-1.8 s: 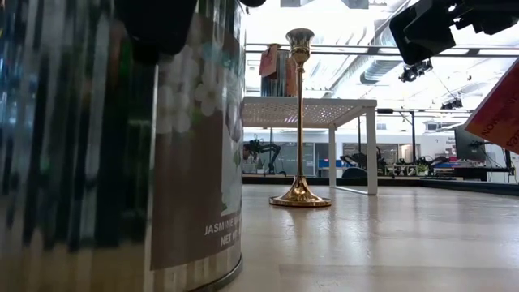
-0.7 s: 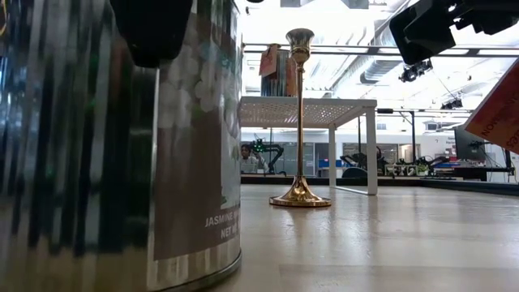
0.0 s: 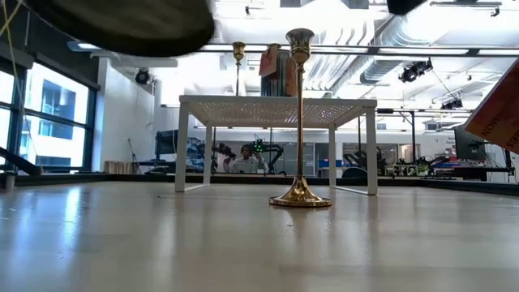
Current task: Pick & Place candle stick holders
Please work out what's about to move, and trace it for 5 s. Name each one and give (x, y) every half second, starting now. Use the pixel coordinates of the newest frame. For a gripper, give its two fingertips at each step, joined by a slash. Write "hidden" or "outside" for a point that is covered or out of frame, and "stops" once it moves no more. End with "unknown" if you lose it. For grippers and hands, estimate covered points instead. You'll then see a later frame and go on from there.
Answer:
silver ribbed candle jar: (122, 12) (144, 5) (149, 6) (153, 6) (154, 6) (153, 6) stops

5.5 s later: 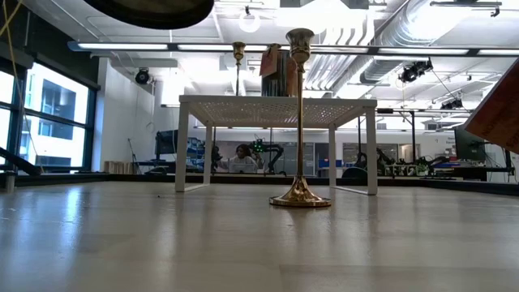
silver ribbed candle jar: (148, 6) (148, 6) (204, 0) (251, 1) (267, 2) (269, 1) (268, 1) hidden hidden hidden hidden

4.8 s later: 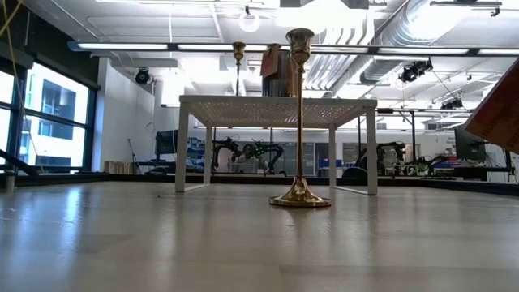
silver ribbed candle jar: hidden hidden hidden (360, 36) (349, 66) (338, 72) (336, 72) (344, 75) (342, 74) (339, 74) (336, 74)
robot's right gripper: outside outside outside (341, 33)/(348, 50) (334, 68)/(342, 80) (321, 82)/(329, 93) (321, 85)/(328, 97) (323, 93)/(330, 104) (319, 83)/(326, 95) (314, 69)/(320, 83) (309, 60)/(316, 73)

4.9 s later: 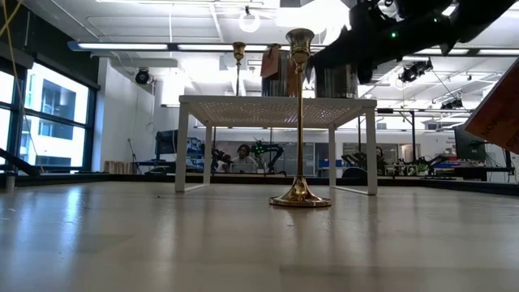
robot's right gripper: (310, 61)/(316, 75) (306, 49)/(312, 62) (304, 18)/(310, 30) outside outside outside/(302, 24) (301, 6)/(312, 37) (302, 18)/(313, 45) (289, 44)/(302, 66) (290, 47)/(301, 65) (293, 53)/(297, 60)

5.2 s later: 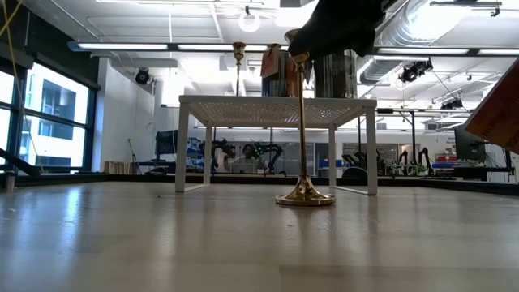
gold candlestick holder: (302, 119) (299, 82) (312, 10) hidden hidden (318, 10) (309, 34) (308, 53) (313, 64) stops
robot's right gripper: (294, 53)/(297, 59) (281, 1)/(283, 10) outside outside outside outside outside (301, 16)/(303, 19) (310, 27)/(313, 31) (310, 31)/(312, 34) (310, 32)/(313, 35)

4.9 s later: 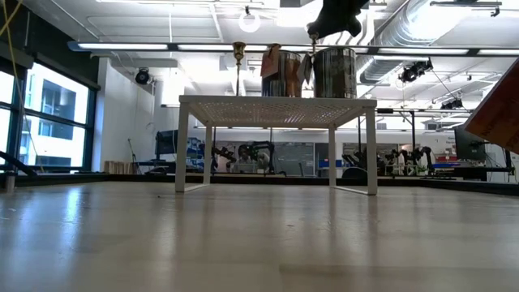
robot's right gripper: (310, 32)/(313, 36) (310, 31)/(313, 35) (311, 32)/(314, 36) (311, 34)/(314, 38) (307, 37)/(310, 41) (307, 39)/(312, 46) (306, 37)/(313, 47) (315, 45)/(322, 54) (331, 43)/(339, 50) outside/(368, 1) outside

